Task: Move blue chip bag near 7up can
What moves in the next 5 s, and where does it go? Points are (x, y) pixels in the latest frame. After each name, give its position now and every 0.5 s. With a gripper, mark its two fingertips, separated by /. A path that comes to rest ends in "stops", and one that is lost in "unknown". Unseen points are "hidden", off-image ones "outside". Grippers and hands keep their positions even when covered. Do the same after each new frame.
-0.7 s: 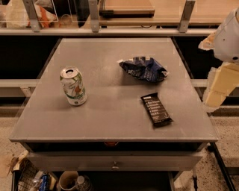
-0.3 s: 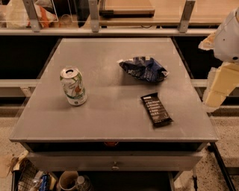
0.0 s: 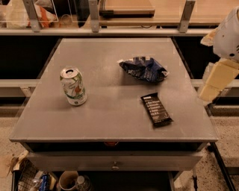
blue chip bag: (144, 69) (144, 69) (144, 69) (144, 69) (144, 69) (143, 68) (142, 67) (138, 66) (131, 62) (121, 60) (112, 62)
robot gripper with yellow fingers: (202, 103)/(200, 93) (190, 92)/(190, 82) (177, 84)/(179, 76) (165, 80)/(167, 73) (154, 78)/(158, 71) (149, 76)/(154, 67) (145, 75)/(150, 63) (145, 69)/(148, 63) (140, 64)/(143, 59) (131, 62)/(134, 57) (122, 64)/(125, 60)

